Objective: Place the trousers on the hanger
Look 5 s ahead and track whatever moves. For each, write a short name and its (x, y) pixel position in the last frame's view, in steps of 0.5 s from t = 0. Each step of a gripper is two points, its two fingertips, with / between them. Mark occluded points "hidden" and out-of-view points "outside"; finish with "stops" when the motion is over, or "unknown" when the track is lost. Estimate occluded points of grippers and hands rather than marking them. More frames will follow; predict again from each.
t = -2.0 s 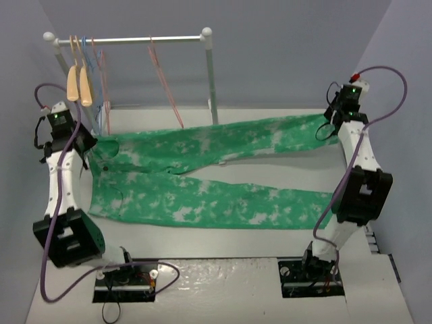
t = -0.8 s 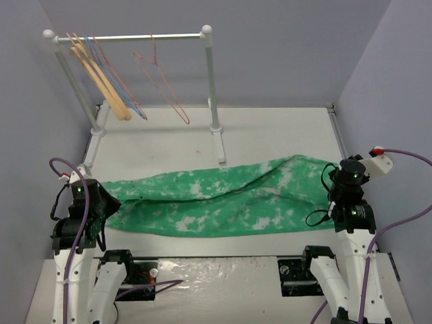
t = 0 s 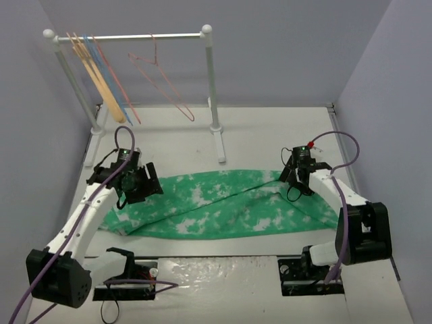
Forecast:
green tie-dye trousers: (215, 205) (211, 198) (205, 187) (205, 187) (205, 187) (205, 187) (209, 188) (213, 190) (213, 190) (216, 189) (227, 183)
robot's left gripper: (147, 198)/(162, 192) (163, 197)/(176, 190) (174, 161)/(186, 164) (184, 182)/(192, 188) (192, 188)/(197, 193) (194, 189)/(194, 189) (185, 182)/(185, 182) (180, 196)/(180, 196) (179, 196)/(179, 196) (177, 194)/(177, 194) (170, 198)/(170, 198)
robot's right gripper: (285, 182)/(300, 189) (266, 152)/(277, 158) (273, 127)/(286, 130) (281, 152)/(294, 157) (284, 159)/(298, 164) (285, 161)/(299, 166) (295, 151)/(310, 158) (303, 150)/(315, 160) (302, 151)/(310, 159) (305, 142)/(305, 142) (324, 134)/(324, 134)

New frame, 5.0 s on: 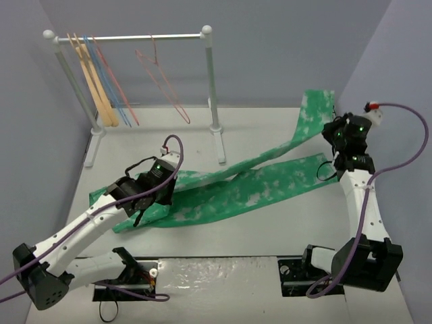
green tie-dye trousers: (227, 183) (213, 194) stops
robot's left gripper: (169, 194)/(169, 194) (169, 208)/(176, 210) (159, 193)/(170, 193) (154, 193)/(166, 192) (155, 192)/(166, 192) (152, 190)/(163, 189) (149, 192)/(160, 191) stops
robot's right gripper: (325, 126)/(325, 126) (323, 162)/(332, 173) (322, 159)/(333, 166) (325, 162)/(326, 163) (320, 151)/(320, 151) (322, 131)/(322, 131) (314, 148)/(320, 150) (319, 150)/(332, 156) (320, 165)/(326, 169) (325, 168)/(325, 168) (325, 168)/(330, 171)

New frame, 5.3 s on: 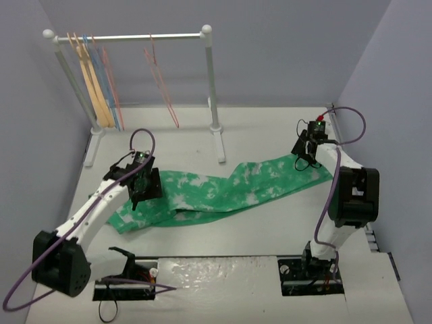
green tie-dye trousers: (214, 192) (217, 189) (219, 187) (219, 187) (219, 187) (216, 185) (218, 184) stops
robot's left gripper: (147, 199)/(158, 197) (150, 194)/(161, 190) (144, 211)/(155, 205) (132, 215)/(147, 202) (136, 220)/(149, 209) (137, 198)/(137, 198) (111, 174)/(111, 174) (99, 191)/(121, 181) (116, 214)/(134, 198) (122, 220)/(133, 199) (118, 220)/(126, 200)
robot's right gripper: (296, 154)/(305, 158) (320, 157)/(325, 164) (319, 156)/(325, 162) (309, 154)/(316, 160) (307, 154)/(314, 159) (307, 154)/(314, 159) (308, 154)/(315, 160) (308, 153)/(315, 159) (292, 148)/(300, 153) (265, 143)/(280, 151) (251, 140)/(269, 147)

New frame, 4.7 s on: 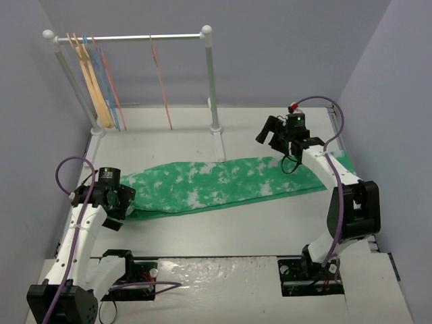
green tie-dye trousers: (220, 184) (220, 184) (219, 184) (212, 184) (217, 185) (217, 188) (217, 188) (217, 188) (217, 188) (217, 188) (199, 193)
robot's left gripper: (122, 222)/(131, 200) (119, 219)/(126, 200) (122, 209)/(123, 208) (115, 153)/(115, 153) (119, 192)/(119, 191) (107, 214)/(115, 201) (118, 201)/(128, 191) (126, 212)/(132, 204) (116, 201)/(125, 192) (128, 195)/(143, 188) (123, 187)/(140, 181)
robot's right gripper: (257, 139)/(274, 147) (251, 141)/(269, 148) (251, 142)/(269, 149) (250, 143)/(268, 150) (250, 144)/(268, 150) (250, 144)/(269, 150) (253, 148)/(271, 154) (279, 164)/(290, 172) (288, 157)/(301, 166) (275, 168)/(290, 174) (226, 191)/(242, 192)

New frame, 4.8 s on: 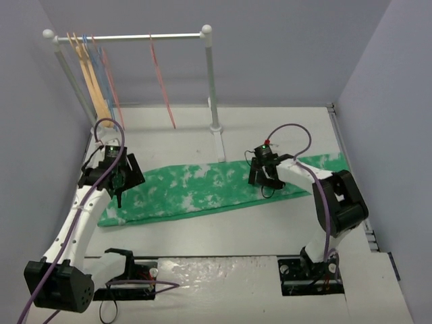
green tie-dye trousers: (217, 188) (179, 200) (171, 203) (172, 203) (174, 202) (182, 194) (191, 187) (206, 178) (242, 176) (233, 178) (220, 181)
robot's left gripper: (123, 187)/(139, 181) (123, 188)/(140, 183) (125, 190)/(142, 185) (125, 192)/(142, 186) (126, 193)/(143, 188) (126, 194)/(144, 189) (126, 194)/(144, 189) (126, 193)/(143, 188) (129, 190)/(146, 185) (128, 185)/(145, 179) (148, 175)/(162, 166)
robot's right gripper: (254, 184)/(270, 187) (201, 201)/(218, 198) (273, 161)/(292, 167) (295, 172)/(313, 181) (291, 173)/(308, 182) (288, 175)/(302, 182) (293, 176)/(295, 177) (319, 147)/(320, 148) (364, 120)/(366, 122) (271, 131)/(273, 131) (213, 150)/(215, 150)

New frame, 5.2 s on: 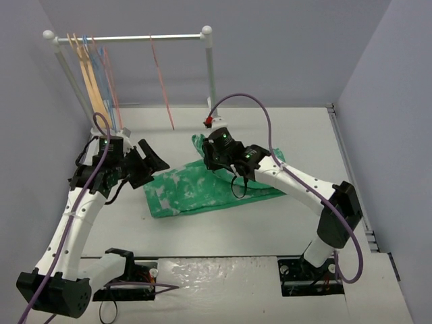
green tie-dye trousers: (215, 182) (212, 182) (210, 183) (207, 184) (206, 185) (208, 186) (208, 186) (208, 186) (203, 182) (199, 181) (199, 184)
robot's left gripper: (155, 176)/(168, 166) (133, 183)/(149, 173) (127, 187)/(143, 177) (125, 190)/(141, 180) (131, 191)/(147, 182) (145, 192)/(158, 186) (148, 194)/(160, 190) (154, 196)/(158, 195) (154, 175)/(155, 175) (161, 147)/(162, 146) (151, 174)/(152, 174)
robot's right gripper: (204, 162)/(206, 161) (175, 179)/(177, 177) (167, 186)/(168, 185) (156, 196)/(160, 193) (183, 172)/(201, 164) (259, 162)/(278, 163) (263, 162)/(282, 163) stops

